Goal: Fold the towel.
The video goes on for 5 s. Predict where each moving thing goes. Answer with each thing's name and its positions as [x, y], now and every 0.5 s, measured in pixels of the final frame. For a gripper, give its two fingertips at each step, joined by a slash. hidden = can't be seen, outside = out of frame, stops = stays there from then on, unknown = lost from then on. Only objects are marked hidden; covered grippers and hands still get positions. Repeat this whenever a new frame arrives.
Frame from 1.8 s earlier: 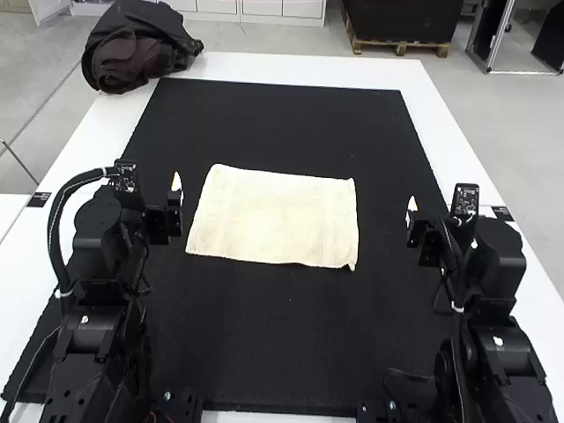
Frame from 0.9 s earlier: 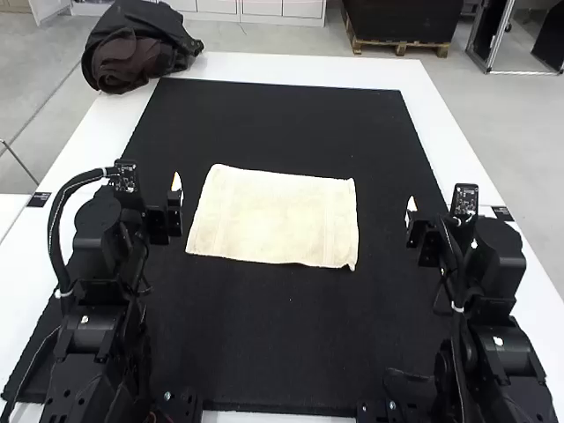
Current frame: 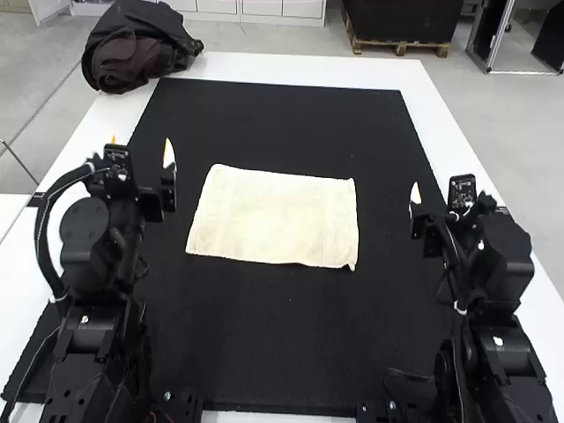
robot's left gripper: [117, 144]/[168, 146] [81, 91]/[143, 90] [108, 18]/[161, 20] [154, 106]/[193, 107] [172, 171]/[206, 172] [178, 186]/[210, 189] [180, 172]/[212, 177] [184, 172]/[214, 177] [188, 172]/[215, 177] [208, 181]/[212, 182] [211, 179]/[211, 179]
robot's right gripper: [419, 186]/[467, 176] [474, 126]/[538, 124] [457, 49]/[509, 51] [403, 153]/[438, 158] [363, 174]/[394, 174] [348, 181]/[377, 179] [343, 190]/[371, 188] [339, 191]/[365, 188] [337, 189]/[363, 186] [352, 187]/[352, 187] [352, 186]/[352, 186]

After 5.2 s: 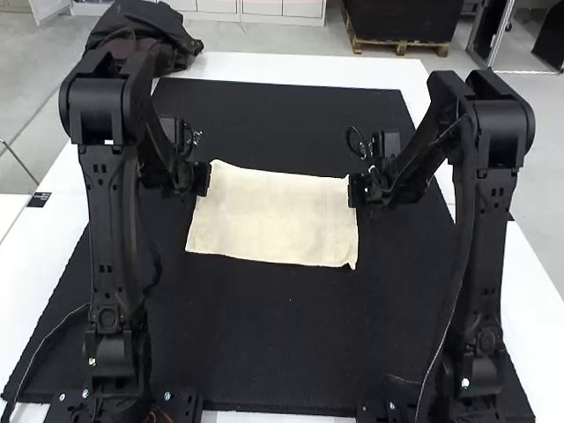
cream towel: [275, 216] [276, 201] [275, 211] [274, 223] [274, 233] [273, 235] [273, 236] [272, 238] [271, 237] [270, 234] [269, 231]
robot's left gripper: [207, 176]/[207, 176] [203, 156]/[203, 156] [195, 172]/[195, 172] [192, 190]/[192, 190] [190, 207]/[190, 207] [171, 224]/[204, 232] [146, 215]/[182, 219] [145, 210]/[181, 214] [143, 200]/[180, 204] stops
robot's right gripper: [352, 184]/[352, 184] [358, 149]/[358, 149] [361, 173]/[361, 173] [363, 201]/[363, 201] [363, 215]/[363, 215] [354, 236]/[368, 232] [350, 237]/[371, 232] [346, 236]/[367, 231] [346, 234]/[346, 234] [353, 220]/[353, 220] [337, 195]/[337, 195]

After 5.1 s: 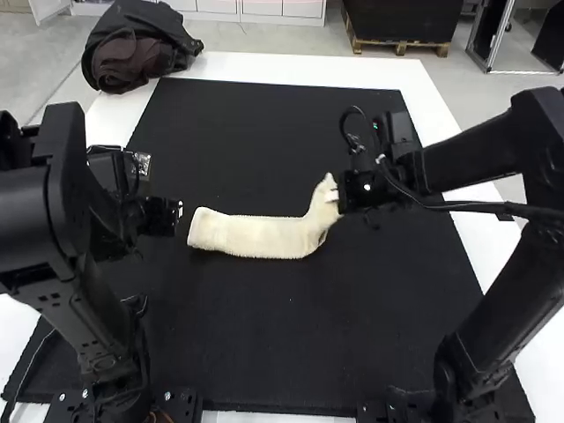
cream towel: [269, 231] [254, 228] [244, 228] [235, 229] [233, 232] [231, 233] stops
robot's left gripper: [143, 201]/[180, 203] [142, 202]/[179, 203] [141, 203]/[178, 202] [132, 203]/[169, 200] [132, 203]/[169, 200] [132, 204]/[170, 201] [133, 210]/[171, 207] [133, 210]/[170, 207] [133, 206]/[170, 203] [117, 133]/[157, 128] [134, 41]/[179, 35]
robot's right gripper: [325, 191]/[325, 191] [270, 193]/[270, 193] [235, 199]/[235, 199] [221, 197]/[221, 197] [205, 205]/[213, 200] [209, 188]/[209, 188] [226, 188]/[226, 188] [225, 219]/[225, 219] [221, 237]/[221, 237] [249, 93]/[249, 93] outside

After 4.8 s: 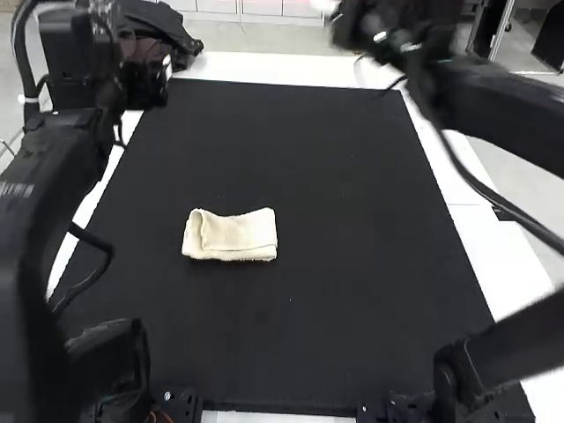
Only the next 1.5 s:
robot's left gripper: [123, 63]/[168, 58] [114, 20]/[166, 14] [79, 12]/[139, 14] [123, 120]/[169, 123]
robot's right gripper: outside outside outside [453, 126]/[515, 121]

